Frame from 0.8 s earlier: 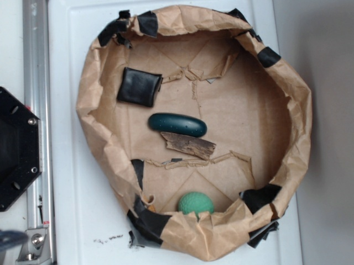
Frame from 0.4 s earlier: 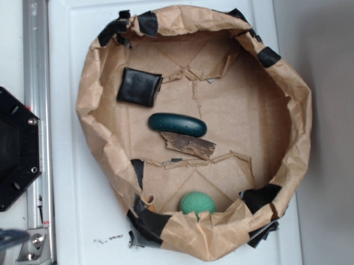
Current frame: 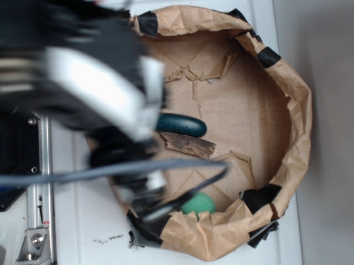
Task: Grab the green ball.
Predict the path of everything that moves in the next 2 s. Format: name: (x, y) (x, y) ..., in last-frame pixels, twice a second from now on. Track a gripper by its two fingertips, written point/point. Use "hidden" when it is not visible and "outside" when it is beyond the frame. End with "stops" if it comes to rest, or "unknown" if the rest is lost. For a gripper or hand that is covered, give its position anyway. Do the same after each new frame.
green ball: (198, 209) (198, 209) (194, 219) (183, 180) (172, 141)
black robot gripper: (97, 124)/(127, 174) (175, 148)/(207, 180) (177, 205)/(213, 228) (167, 166)/(202, 192) (157, 127)/(190, 156)

